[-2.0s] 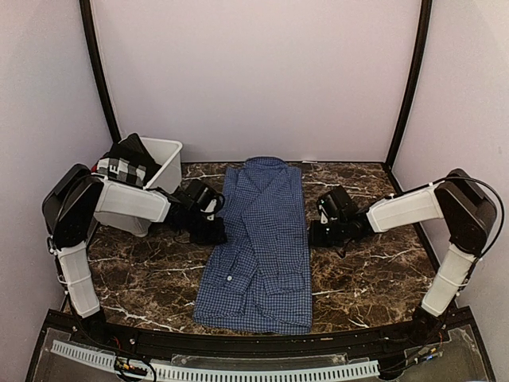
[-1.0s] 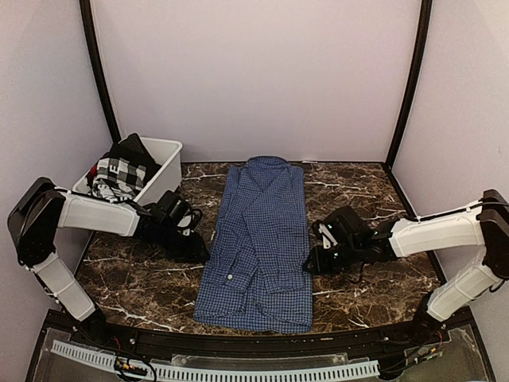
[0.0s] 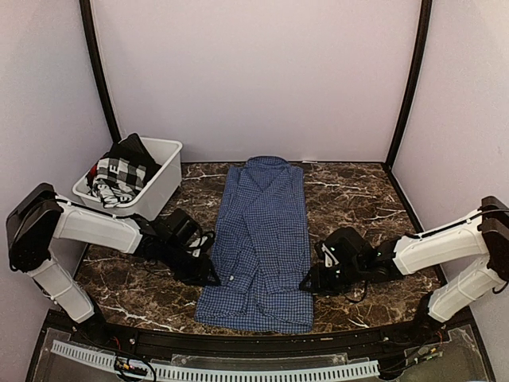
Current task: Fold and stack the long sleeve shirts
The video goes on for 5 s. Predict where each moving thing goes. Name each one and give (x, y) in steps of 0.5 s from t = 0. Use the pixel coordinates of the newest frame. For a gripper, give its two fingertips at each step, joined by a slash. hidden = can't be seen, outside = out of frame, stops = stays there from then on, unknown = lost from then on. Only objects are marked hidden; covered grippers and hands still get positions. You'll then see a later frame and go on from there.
blue checked long sleeve shirt: (260, 247) (260, 247) (262, 243) (261, 221) (262, 210) (262, 215) (262, 233) (261, 225) (261, 219) stops
robot's left gripper: (212, 285)/(219, 284) (215, 286)/(218, 285) (220, 272)/(221, 272) (222, 238)/(222, 237) (228, 223)/(228, 222) (227, 235)/(227, 235) (220, 254)/(220, 254) (222, 236)/(223, 235) (215, 226)/(228, 218) (202, 231)/(219, 224) (208, 254)/(221, 249)
robot's right gripper: (300, 287)/(309, 289) (302, 287)/(305, 287) (301, 267)/(301, 267) (302, 225)/(302, 225) (299, 227)/(299, 227) (300, 234)/(300, 234) (307, 251)/(307, 251) (303, 234)/(303, 234) (295, 227)/(306, 231) (303, 229)/(319, 232) (299, 236)/(314, 238)

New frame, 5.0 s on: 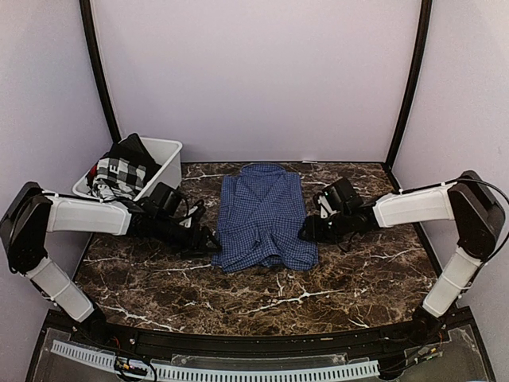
robot's left gripper: (208, 254)/(221, 249) (214, 263)/(227, 258) (220, 267)/(232, 262) (227, 261)/(228, 260) (225, 217)/(225, 217) (224, 208)/(231, 205) (220, 190)/(237, 183) (218, 198)/(228, 194) (216, 207)/(225, 203) stops
robot's right gripper: (299, 236)/(314, 238) (301, 238)/(317, 239) (300, 252)/(316, 253) (302, 255)/(309, 255) (296, 222)/(296, 222) (292, 208)/(302, 210) (299, 186)/(316, 189) (278, 210)/(283, 210) (262, 204)/(269, 204) (266, 199)/(275, 202) (263, 187)/(273, 189)

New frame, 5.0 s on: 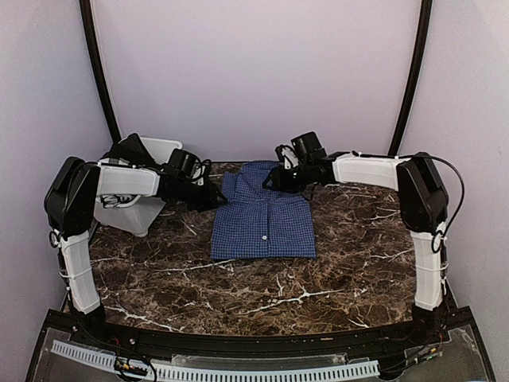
robot's left gripper: (219, 205)/(226, 202) (223, 211)/(229, 208) (223, 211)/(229, 208) (223, 208)/(230, 205) (210, 205)/(220, 201) (205, 254)/(214, 251) (204, 256)/(213, 254) (209, 256)/(218, 254) stops
robot's right gripper: (263, 187)/(273, 189) (265, 210)/(273, 211) (288, 203)/(296, 205) (294, 203)/(300, 205) (303, 207)/(312, 208) (308, 252)/(318, 252) (309, 254)/(317, 254) (305, 254)/(312, 254) (306, 254)/(313, 255) (308, 256)/(314, 257) (311, 257)/(311, 257)

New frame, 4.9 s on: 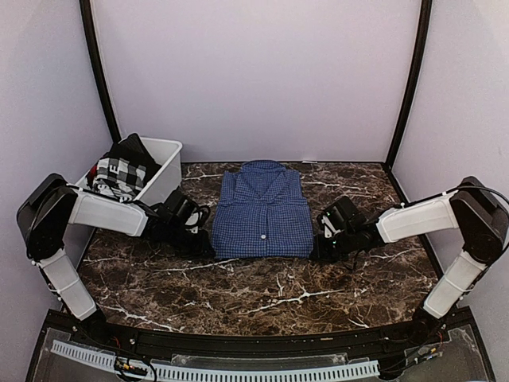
blue checked long sleeve shirt: (262, 213) (262, 213) (262, 213) (261, 225) (261, 208) (263, 230) (268, 257) (261, 256) stops
robot's left gripper: (211, 255)/(214, 255) (213, 254)/(214, 254) (213, 252)/(213, 252) (206, 254)/(207, 254) (223, 179)/(223, 179) (231, 207)/(231, 207) (218, 226)/(218, 226) (202, 223)/(216, 219) (215, 220)/(222, 218) (232, 225)/(236, 225) (227, 220)/(234, 219)
robot's right gripper: (310, 257)/(312, 257) (311, 258)/(311, 258) (314, 255)/(314, 255) (317, 254)/(317, 254) (298, 174)/(298, 174) (298, 207)/(298, 207) (320, 229)/(320, 229) (315, 217)/(324, 219) (272, 220)/(283, 219) (261, 232)/(273, 231) (265, 225)/(278, 224)

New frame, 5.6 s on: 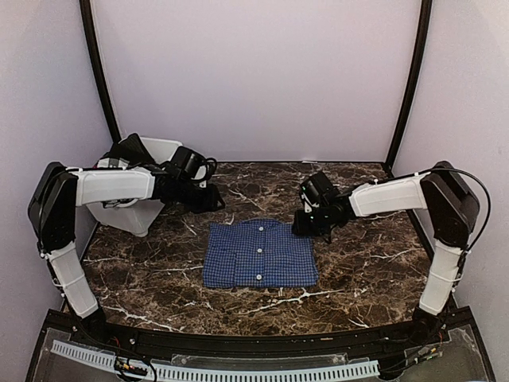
blue checked long sleeve shirt: (260, 254) (260, 254) (260, 254) (260, 254) (261, 254) (241, 246) (228, 233) (217, 219) (216, 216) (217, 219) (221, 216)
robot's left gripper: (216, 208)/(225, 207) (201, 246)/(213, 243) (203, 257)/(217, 255) (210, 259)/(221, 258) (220, 259)/(221, 259) (199, 232)/(200, 232) (192, 214)/(193, 214) (217, 183)/(218, 183) (237, 184)/(238, 184) (238, 187)/(239, 187) (240, 178)/(241, 178)
robot's right gripper: (293, 230)/(303, 230) (296, 226)/(306, 227) (294, 243)/(303, 242) (304, 265)/(312, 265) (303, 258)/(312, 258) (293, 238)/(301, 239) (268, 250)/(273, 250) (223, 241)/(227, 242) (207, 243)/(211, 244) (229, 242)/(233, 245) (215, 257)/(216, 258)

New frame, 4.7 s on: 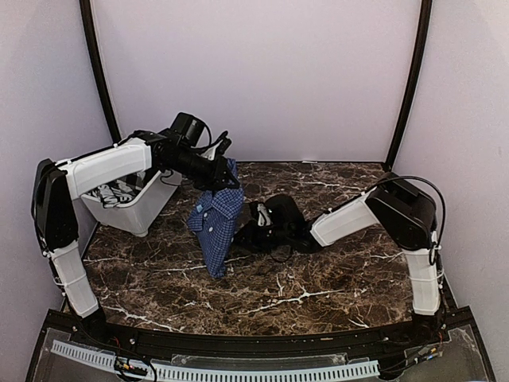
blue checked long sleeve shirt: (217, 220) (224, 214) (230, 210) (241, 218) (272, 249) (272, 249) (272, 249) (264, 242) (256, 233) (270, 244) (270, 244)
robot's left gripper: (238, 186)/(238, 186) (243, 177)/(244, 176) (246, 177)/(246, 177) (256, 185)/(257, 185) (300, 238)/(320, 239) (221, 207)/(239, 202) (222, 240)/(240, 237) (240, 247)/(243, 247) (223, 222)/(228, 222) (210, 227)/(227, 226) (228, 228)/(236, 227)
robot's right gripper: (231, 241)/(234, 243) (205, 261)/(206, 262) (230, 258)/(232, 259) (265, 229)/(268, 231) (316, 213)/(332, 221) (314, 241)/(331, 246) (310, 244)/(324, 247) (302, 240)/(303, 240) (279, 218)/(279, 218) (306, 233)/(315, 234) (305, 220)/(314, 221)

